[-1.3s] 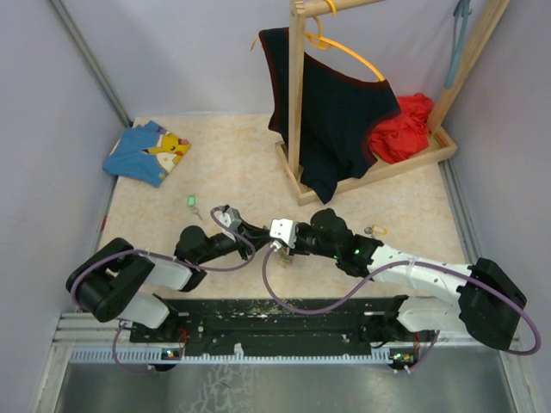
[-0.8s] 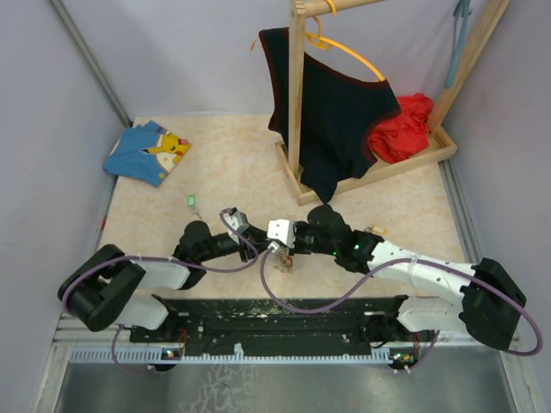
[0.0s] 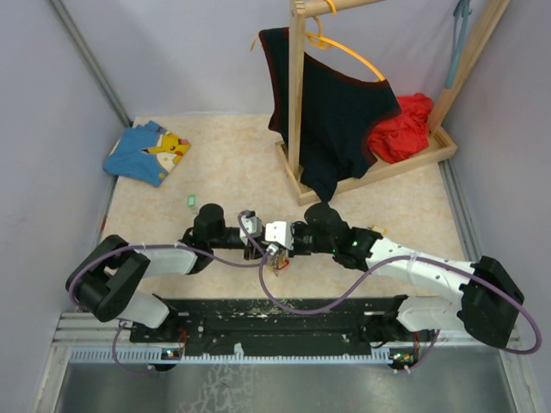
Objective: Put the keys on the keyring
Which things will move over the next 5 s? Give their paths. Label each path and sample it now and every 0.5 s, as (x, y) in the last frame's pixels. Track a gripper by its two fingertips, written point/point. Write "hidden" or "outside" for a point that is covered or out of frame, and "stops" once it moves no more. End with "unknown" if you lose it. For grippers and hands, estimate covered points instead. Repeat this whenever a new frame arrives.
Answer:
large keyring with colorful tagged keys: (278, 257) (276, 258) (277, 257) (278, 256) (281, 255) (279, 254) (284, 253) (301, 252) stops
robot's left gripper: (281, 241)/(282, 250) (282, 242)/(282, 254) (281, 247)/(281, 249) (280, 241)/(280, 241) (278, 238)/(278, 238) (276, 234)/(276, 234) (268, 219)/(273, 228) (244, 209)/(262, 222) (215, 207)/(238, 212) (183, 217)/(209, 220) (182, 229)/(208, 232)
robot's right gripper: (281, 239)/(281, 239) (280, 241)/(280, 241) (282, 242)/(282, 242) (285, 240)/(285, 240) (284, 243)/(284, 243) (281, 242)/(281, 241) (286, 237)/(286, 236) (296, 238)/(296, 238) (305, 234)/(326, 220) (345, 223)/(372, 214) (347, 228)/(374, 221)

